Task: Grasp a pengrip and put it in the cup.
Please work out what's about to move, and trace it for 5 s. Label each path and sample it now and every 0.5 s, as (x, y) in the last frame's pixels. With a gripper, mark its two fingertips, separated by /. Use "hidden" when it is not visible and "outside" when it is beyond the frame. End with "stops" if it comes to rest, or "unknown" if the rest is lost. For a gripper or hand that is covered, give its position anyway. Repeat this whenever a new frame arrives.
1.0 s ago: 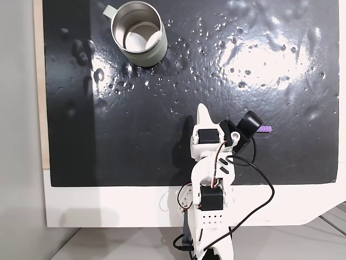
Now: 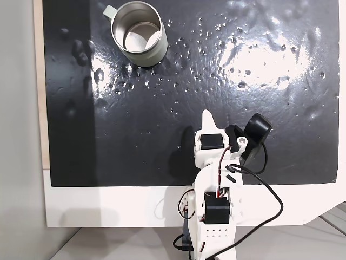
purple pen grip: hidden hidden (262, 129) (262, 129) (262, 129) (262, 132) (271, 127) (271, 109) (244, 82) hidden hidden
gripper: (210, 113)/(210, 113) (248, 125)/(249, 121) (266, 137)/(268, 116) (273, 138)/(276, 119) (268, 134)/(269, 117) (261, 136)/(261, 131) (271, 130)/(271, 129) (279, 113)/(279, 112) (230, 75)/(230, 74) (171, 36)/(171, 35) (126, 21)/(126, 20)

